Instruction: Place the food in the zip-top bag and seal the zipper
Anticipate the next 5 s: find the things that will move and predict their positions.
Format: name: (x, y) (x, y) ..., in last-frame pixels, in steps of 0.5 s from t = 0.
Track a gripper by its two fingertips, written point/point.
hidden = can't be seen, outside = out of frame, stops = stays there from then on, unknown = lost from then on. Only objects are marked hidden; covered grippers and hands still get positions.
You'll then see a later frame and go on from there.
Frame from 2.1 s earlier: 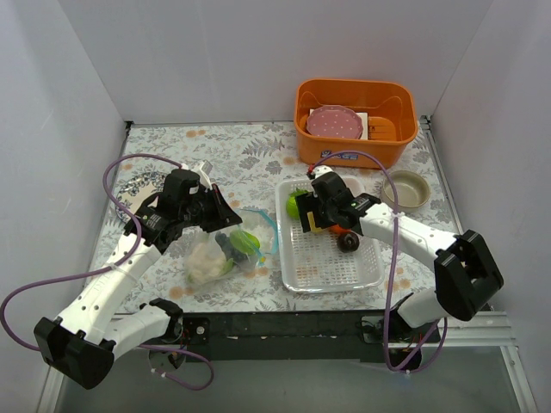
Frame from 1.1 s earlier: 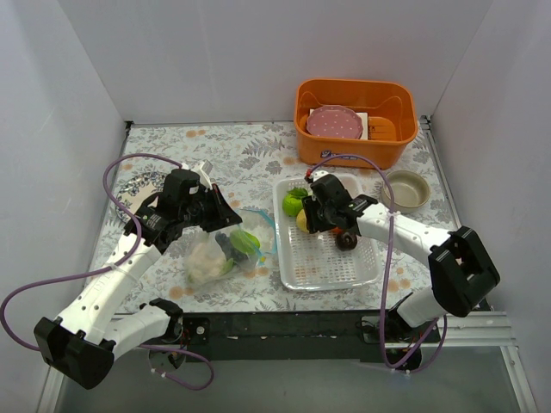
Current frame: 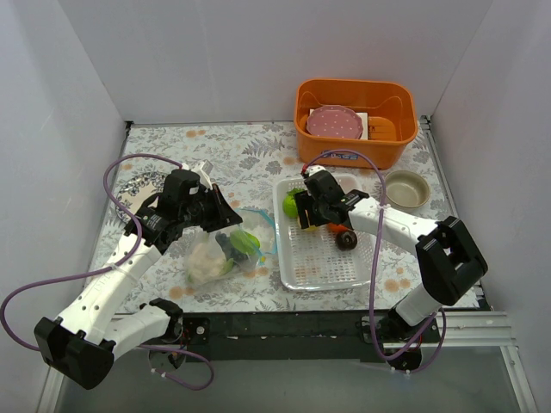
round yellow fruit: (311, 219) (310, 230) (304, 238) (301, 240) (300, 240) (302, 234) (274, 212) (250, 228) (238, 244) (233, 250) (233, 250)
robot's right gripper: (302, 221)/(321, 216) (302, 229)/(320, 223) (298, 243)/(315, 235) (292, 242)/(312, 234) (290, 238)/(307, 230) (294, 234)/(310, 227) (270, 209)/(285, 203) (246, 226)/(258, 222) (232, 244)/(245, 238) (259, 224)/(280, 217) (318, 239)/(346, 237)

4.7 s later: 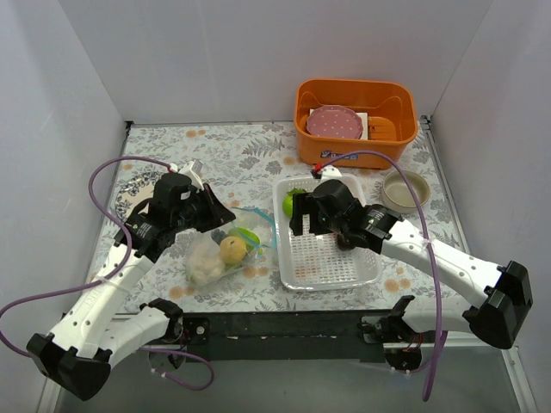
dark purple round fruit: (346, 240) (346, 240) (344, 240) (341, 240) (338, 239) (323, 232) (292, 222) (259, 223) (233, 228) (227, 234) (226, 234)
robot's right gripper: (290, 224)/(318, 219) (330, 239)/(358, 240) (330, 236)/(356, 237) (331, 241)/(352, 241) (328, 243)/(349, 242) (319, 236)/(337, 235) (282, 222)/(296, 221) (245, 227)/(257, 224) (228, 227)/(242, 224) (240, 229)/(257, 224) (287, 209)/(313, 208)

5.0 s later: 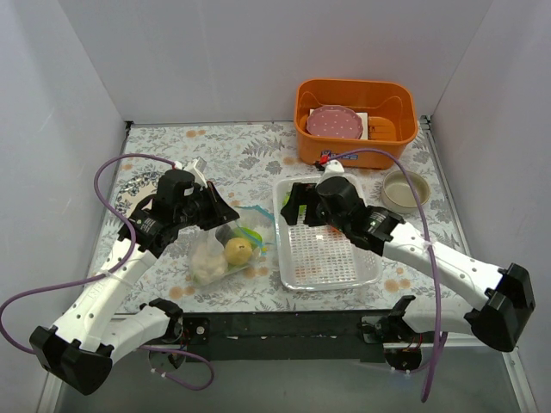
orange fruit: (338, 221) (338, 221) (337, 222) (326, 225) (325, 224) (324, 222) (320, 221) (315, 225) (302, 221) (266, 223) (248, 227)
robot's right gripper: (283, 210)/(309, 208) (319, 212)/(345, 213) (323, 220)/(349, 218) (310, 233)/(335, 227) (315, 222)/(341, 216) (312, 222)/(336, 217) (309, 222)/(330, 217) (306, 227)/(327, 223) (297, 220)/(316, 218) (263, 226)/(278, 221) (243, 226)/(256, 222)

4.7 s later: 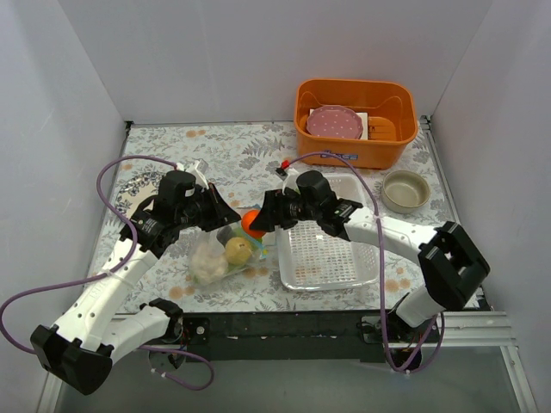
orange fruit: (255, 224) (241, 229) (228, 234) stops
robot's right gripper: (251, 226)/(264, 222) (232, 227)/(244, 222) (229, 237)/(240, 230) (240, 228)/(245, 225) (234, 241)/(239, 239) (238, 236)/(243, 233) (230, 237)/(234, 235) (241, 224)/(249, 221) (277, 218)/(299, 217) (289, 203)/(311, 206) (288, 202)/(305, 205)

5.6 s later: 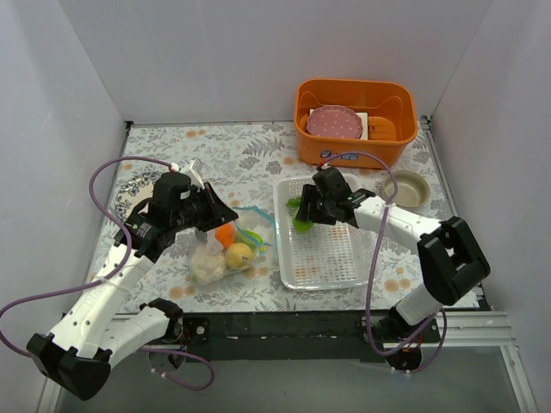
round green fruit: (303, 222) (314, 238) (316, 238) (317, 238) (317, 235) (304, 228) (273, 222) (251, 224) (252, 224) (257, 228) (257, 228)
robot's right gripper: (298, 218)/(314, 220) (309, 235)/(326, 235) (310, 233)/(331, 233) (310, 237)/(330, 236) (312, 235)/(328, 234) (302, 229)/(317, 229) (270, 219)/(282, 217) (241, 228)/(254, 225) (237, 223)/(256, 218) (262, 210)/(284, 205) (306, 201)/(330, 205)

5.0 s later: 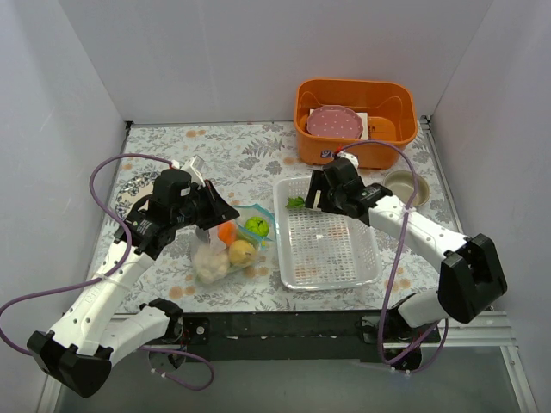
white radish with green leaves: (320, 203) (320, 203) (322, 204) (324, 204) (321, 205) (324, 207) (321, 214) (318, 220) (312, 221) (309, 220) (286, 219)
robot's right gripper: (306, 202)/(330, 207) (309, 201)/(331, 210) (312, 201)/(331, 214) (321, 217)/(331, 222) (316, 198)/(336, 209) (314, 203)/(333, 217) (317, 216)/(332, 224) (303, 234)/(324, 231) (298, 226)/(320, 223) (301, 230)/(315, 229) (285, 224)/(294, 218)

